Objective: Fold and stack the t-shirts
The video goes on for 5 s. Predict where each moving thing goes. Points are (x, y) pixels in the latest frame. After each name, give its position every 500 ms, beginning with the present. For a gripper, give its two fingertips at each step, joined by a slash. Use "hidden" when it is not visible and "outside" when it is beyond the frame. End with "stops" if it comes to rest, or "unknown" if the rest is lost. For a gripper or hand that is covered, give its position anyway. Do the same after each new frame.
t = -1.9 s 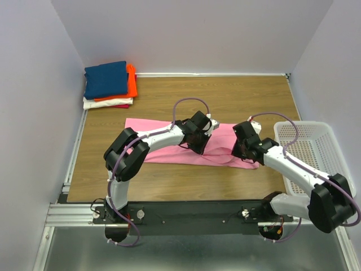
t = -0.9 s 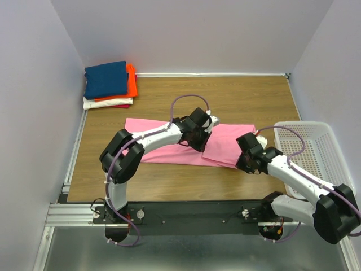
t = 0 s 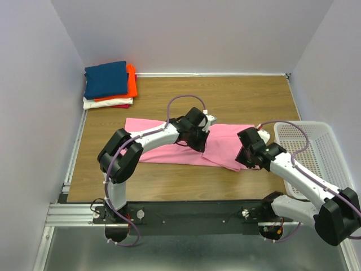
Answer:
pink t-shirt: (191, 143) (191, 143) (191, 142) (195, 145) (196, 146) (196, 146) (200, 133) (202, 128) stops
robot's left gripper: (203, 151)/(203, 151) (181, 146)/(181, 146) (184, 150)/(184, 150) (207, 156)/(207, 156) (197, 142)/(197, 142) (188, 155)/(188, 155) (187, 138)/(187, 138) (187, 137)/(188, 137) (178, 152)/(180, 152) (172, 168)/(174, 168) (174, 173)/(178, 173)
robot's right gripper: (237, 159)/(241, 161) (235, 156)/(236, 157) (232, 135)/(233, 135) (211, 101)/(217, 103) (211, 99)/(219, 101) (215, 113)/(219, 114) (211, 99)/(216, 100) (207, 93)/(216, 95) (219, 110)/(228, 113) (226, 154)/(233, 157) (226, 171)/(233, 174)

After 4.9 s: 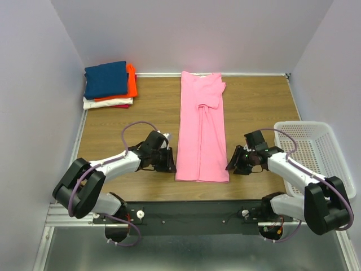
pink t-shirt: (202, 128) (202, 128) (202, 128) (202, 127) (203, 118) (203, 112) (203, 108) stops
robot's left gripper: (173, 171)/(177, 171) (174, 176)/(178, 176) (176, 177)/(178, 177) (180, 170)/(180, 170) (187, 147)/(187, 147) (184, 131)/(184, 131) (186, 116)/(186, 116) (184, 109)/(184, 109) (182, 106)/(184, 106) (177, 99)/(178, 99) (186, 108)/(186, 108)
robot's right gripper: (227, 168)/(233, 172) (226, 174)/(231, 178) (226, 178)/(229, 180) (227, 176)/(227, 176) (226, 147)/(226, 147) (224, 126)/(224, 126) (220, 115)/(220, 115) (223, 109)/(223, 109) (221, 107)/(224, 109) (223, 103)/(228, 106) (215, 108)/(220, 109)

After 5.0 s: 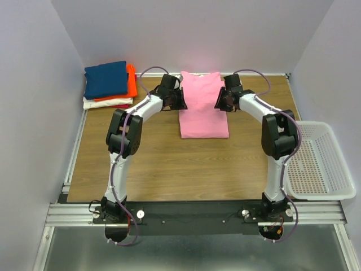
pink t-shirt: (203, 106) (203, 105) (200, 110) (195, 123) (191, 133) (191, 134) (192, 134) stops
robot's left gripper: (186, 108)/(186, 108) (187, 109)/(187, 109) (183, 117)/(183, 117) (174, 134)/(174, 134) (172, 139)/(172, 139) (177, 128)/(177, 128) (176, 134)/(176, 134) (176, 134)/(176, 134) (176, 134)/(176, 134) (174, 122)/(175, 121) (173, 164)/(173, 164)
robot's right gripper: (215, 108)/(220, 109) (216, 108)/(221, 109) (212, 113)/(216, 114) (202, 131)/(207, 132) (205, 138)/(210, 139) (198, 134)/(204, 135) (197, 136)/(202, 136) (207, 137)/(212, 137) (210, 136)/(215, 137) (210, 129)/(216, 130) (213, 167)/(218, 168)

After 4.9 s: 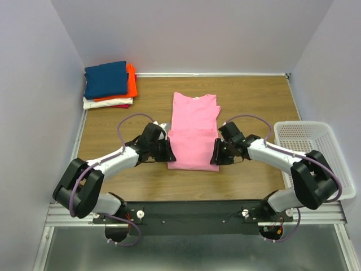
pink t-shirt: (194, 133) (194, 133) (194, 133) (194, 133) (194, 133) (194, 133) (195, 136) (195, 140) (195, 133) (195, 122) (197, 116)
robot's left gripper: (176, 159)/(176, 159) (172, 168)/(172, 168) (168, 168)/(172, 167) (167, 170)/(172, 169) (170, 168)/(173, 167) (172, 166)/(172, 166) (171, 165)/(171, 165) (171, 169)/(171, 169) (174, 162)/(174, 162) (177, 102)/(177, 102) (170, 96)/(177, 93)
robot's right gripper: (211, 162)/(216, 163) (215, 169)/(219, 171) (216, 170)/(221, 172) (215, 170)/(220, 172) (213, 168)/(218, 170) (216, 168)/(216, 168) (218, 169)/(218, 169) (222, 171)/(222, 171) (223, 164)/(223, 164) (218, 100)/(218, 100) (219, 101)/(227, 104)

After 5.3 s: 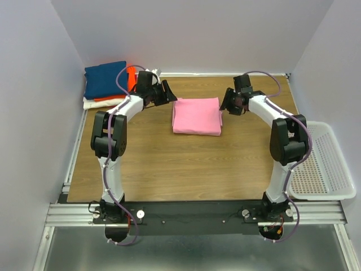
pink t-shirt: (197, 116) (197, 116) (196, 116) (193, 113) (169, 101) (148, 91) (131, 79) (122, 70) (115, 61) (105, 76) (103, 77)
robot's left gripper: (169, 102)/(176, 99) (170, 115)/(179, 113) (176, 115)/(181, 114) (178, 110)/(178, 110) (150, 95)/(150, 95) (132, 82)/(132, 82) (120, 64)/(120, 64) (115, 54)/(115, 54) (104, 48)/(104, 48) (72, 55)/(90, 55) (87, 52)/(105, 47)
robot's right gripper: (220, 110)/(228, 113) (218, 118)/(226, 120) (216, 119)/(224, 122) (216, 121)/(224, 124) (216, 118)/(224, 122) (214, 122)/(222, 125) (213, 122)/(221, 125) (211, 120)/(219, 123) (210, 119)/(218, 121) (205, 120)/(213, 122) (207, 115)/(216, 117)

